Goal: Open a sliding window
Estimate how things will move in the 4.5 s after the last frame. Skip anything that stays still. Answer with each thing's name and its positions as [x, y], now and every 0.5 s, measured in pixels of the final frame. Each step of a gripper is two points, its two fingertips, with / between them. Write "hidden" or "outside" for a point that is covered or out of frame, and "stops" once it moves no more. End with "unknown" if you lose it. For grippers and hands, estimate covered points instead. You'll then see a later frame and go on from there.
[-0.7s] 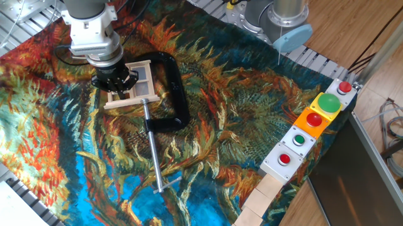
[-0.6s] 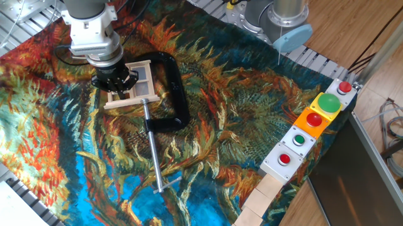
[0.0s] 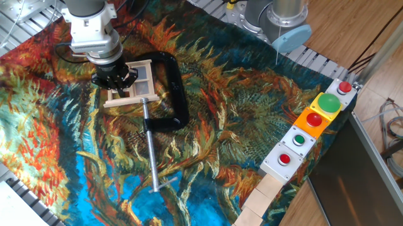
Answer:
gripper: [123, 94]/[123, 95] [123, 92]/[123, 92] [124, 90]/[124, 90] [126, 88]/[125, 88] [128, 86]/[127, 86] [127, 87]/[126, 87] [124, 85]/[124, 85] [117, 89]/[117, 89] [125, 94]/[125, 94] [126, 100]/[125, 100]

